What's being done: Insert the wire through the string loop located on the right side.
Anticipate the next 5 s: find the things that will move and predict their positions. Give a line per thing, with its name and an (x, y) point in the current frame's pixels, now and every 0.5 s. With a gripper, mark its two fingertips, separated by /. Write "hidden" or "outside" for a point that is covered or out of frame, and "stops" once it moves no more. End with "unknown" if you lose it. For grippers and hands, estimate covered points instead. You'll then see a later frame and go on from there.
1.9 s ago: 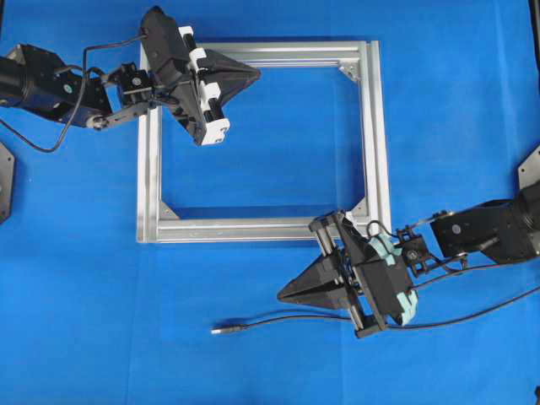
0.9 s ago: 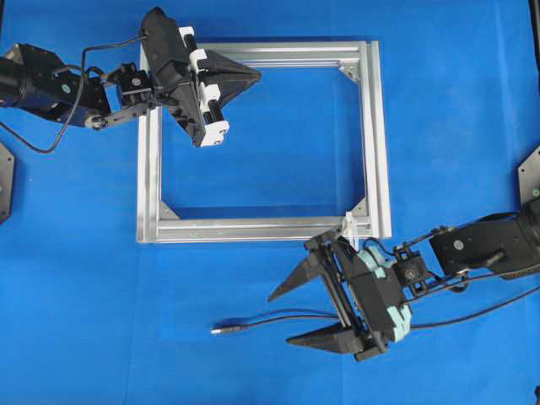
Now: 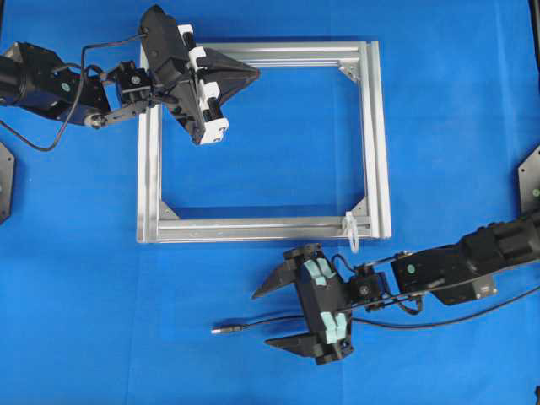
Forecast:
black wire with plug: (377, 325) (377, 325) (376, 319) (375, 316) (375, 316) (375, 316) (377, 315) (394, 302) (431, 271) (446, 260) (449, 241)
robot's right gripper: (256, 348)/(246, 295) (252, 336)/(246, 303) (252, 319)/(251, 318) (252, 323)/(251, 322) (254, 323)/(254, 322) (254, 323)/(254, 322) (255, 323)/(255, 321) (281, 313)/(281, 312) (364, 285)/(363, 284) (411, 267)/(411, 266) (405, 247)/(405, 246)

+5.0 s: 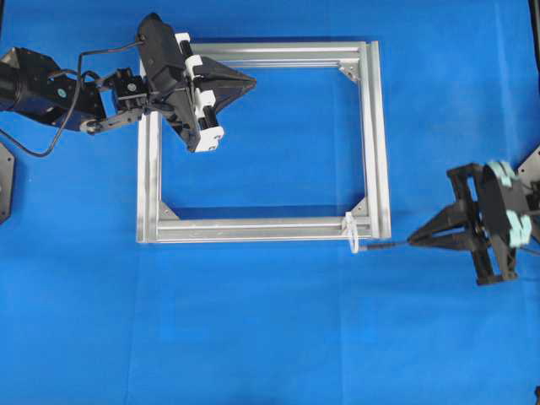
black wire with plug: (449, 241) (451, 228) (451, 228) (451, 228) (451, 228) (451, 228) (443, 231) (432, 233) (427, 232) stops
robot's left gripper: (249, 84)/(250, 88) (249, 87)/(251, 91) (249, 87)/(250, 91) (249, 87)/(250, 91) (249, 87)/(251, 91) (249, 87)/(250, 91) (249, 87)/(250, 91) (249, 88)/(251, 92) (251, 90)/(252, 94) (257, 166)/(257, 170) (256, 206)/(256, 210)
robot's right gripper: (406, 248)/(405, 247) (402, 231)/(402, 230) (402, 231)/(402, 229) (402, 231)/(402, 230) (402, 231)/(402, 230) (402, 231)/(402, 230) (398, 230)/(398, 229) (362, 232)/(362, 231) (356, 230)/(356, 229) stops

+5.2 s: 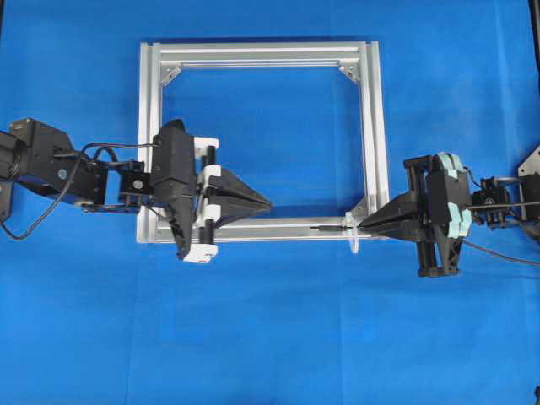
black wire with plug: (427, 232) (427, 232) (427, 232) (427, 232) (427, 232) (427, 232) (427, 232) (427, 232) (425, 232) (420, 230) (381, 237)
robot's left gripper: (259, 207)/(259, 211) (314, 218)/(314, 222) (328, 218)/(328, 234) (325, 201)/(326, 258) (325, 206)/(326, 262) (324, 207)/(326, 262) (324, 208)/(325, 262) (327, 231)/(327, 239) (327, 231)/(327, 239) (320, 231)/(320, 239) (240, 214)/(239, 223)
robot's right gripper: (356, 230)/(356, 229) (356, 230)/(356, 229) (356, 230)/(356, 229) (356, 230)/(356, 229) (356, 230)/(356, 229) (356, 230)/(356, 229) (356, 230)/(356, 229) (356, 230)/(356, 229) (356, 246)/(354, 217) (356, 260)/(354, 203) (356, 260)/(354, 203)

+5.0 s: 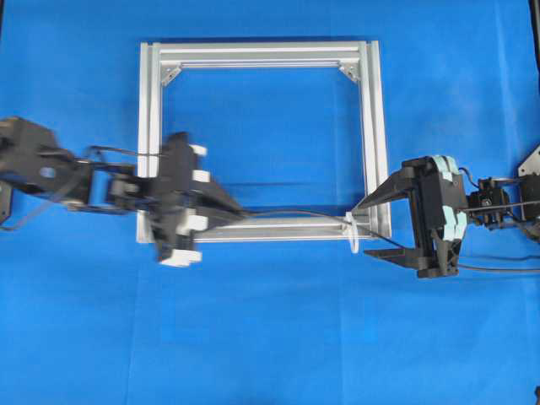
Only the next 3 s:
black wire with plug: (381, 237) (344, 241) (344, 239) stops
robot's left gripper: (242, 215)/(242, 223) (160, 208)/(159, 217) (122, 214)/(120, 223) (120, 207)/(116, 231) (122, 196)/(114, 244) (132, 189)/(123, 239) (131, 188)/(123, 238)
robot's right gripper: (356, 260)/(354, 203) (357, 260)/(354, 204) (358, 260)/(355, 204) (359, 261)/(356, 205) (360, 261)/(357, 204) (375, 253)/(370, 193) (377, 252)/(372, 192)

